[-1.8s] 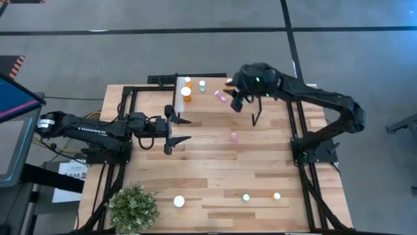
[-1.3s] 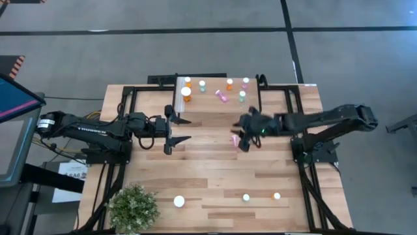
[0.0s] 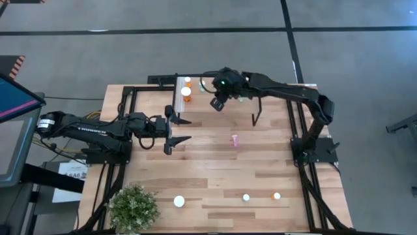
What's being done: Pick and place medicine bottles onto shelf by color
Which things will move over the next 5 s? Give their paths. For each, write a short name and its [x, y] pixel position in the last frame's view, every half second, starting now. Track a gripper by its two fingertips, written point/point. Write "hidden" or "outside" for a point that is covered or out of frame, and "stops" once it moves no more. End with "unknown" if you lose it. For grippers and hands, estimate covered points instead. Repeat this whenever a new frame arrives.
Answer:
small pink medicine bottle: hidden hidden hidden hidden hidden hidden [212, 102] [208, 117] [205, 127] [203, 129] [202, 130]
robot's right gripper: [215, 94]/[218, 89] [216, 98]/[219, 94] [218, 100]/[221, 96] [218, 104]/[221, 99] [218, 105]/[221, 100] [217, 102]/[219, 99] [209, 106]/[211, 102] [209, 120]/[210, 115] [202, 134]/[203, 129] stops

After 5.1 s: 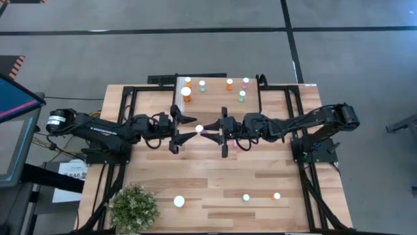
small pink medicine bottle: [202, 131] [199, 131] [196, 132] [195, 133] [195, 133] [199, 126] [207, 110] [215, 93] [215, 91] stops
robot's left gripper: [197, 120]/[197, 133] [197, 126]/[195, 139] [197, 125]/[196, 138] [196, 126]/[196, 135] [196, 128]/[196, 133] [196, 126]/[196, 131] [201, 105]/[203, 110] [217, 89]/[220, 92] [216, 87]/[220, 89] stops
robot's right gripper: [201, 134]/[201, 129] [194, 138]/[194, 133] [193, 136]/[194, 131] [194, 137]/[194, 132] [194, 137]/[194, 132] [204, 140]/[205, 129] [224, 139]/[227, 129] [234, 139]/[238, 129] stops

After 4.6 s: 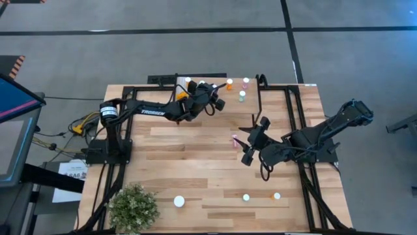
robot's left gripper: [214, 85]/[217, 88] [213, 85]/[219, 89] [213, 84]/[220, 89] [212, 81]/[221, 87] [207, 85]/[215, 95] [190, 94]/[194, 105] [189, 90]/[193, 101] [185, 89]/[189, 99] [185, 92]/[189, 101] [186, 94]/[188, 100] [190, 93]/[192, 99]

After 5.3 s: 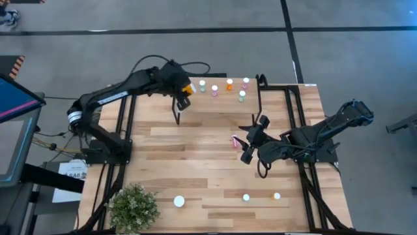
large orange medicine bottle: [188, 90] [184, 87] [184, 90] [187, 91] [191, 93] [191, 95] [191, 96] [191, 99] [190, 102] stops
robot's left gripper: [187, 88]/[189, 94] [183, 86]/[186, 92] [181, 89]/[186, 93] [182, 89]/[188, 92] [189, 92]/[195, 95] [189, 93]/[195, 96] [189, 94]/[195, 98] [188, 96]/[196, 100] stops

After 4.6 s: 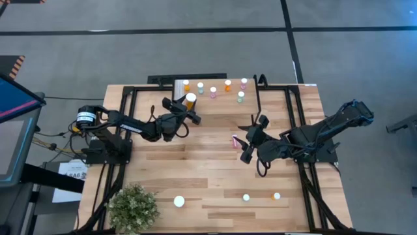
robot's left gripper: [187, 95]/[196, 100] [188, 95]/[197, 102] [189, 95]/[197, 102] [187, 94]/[196, 101] [186, 92]/[196, 99] [181, 89]/[193, 96] [165, 93]/[176, 101] [164, 99]/[174, 108] stops
robot's right gripper: [233, 137]/[238, 127] [233, 137]/[238, 128] [233, 137]/[238, 128] [233, 137]/[238, 128] [233, 137]/[238, 128] [235, 136]/[241, 127] [245, 141]/[251, 134] [233, 144]/[240, 138] [235, 145]/[242, 140] [232, 138]/[239, 134] [231, 142]/[237, 138]

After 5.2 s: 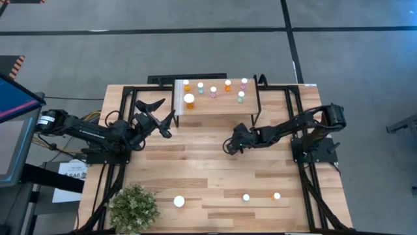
small pink medicine bottle: hidden [233, 142] hidden hidden hidden [219, 129] [217, 116] [216, 106] stops
robot's right gripper: [230, 143]/[236, 139] [229, 144]/[232, 142] [226, 142]/[230, 137] [225, 143]/[230, 138] [226, 143]/[229, 139] [216, 135]/[219, 131] [211, 113]/[215, 108] [211, 105]/[215, 101] [212, 102]/[216, 98] stops

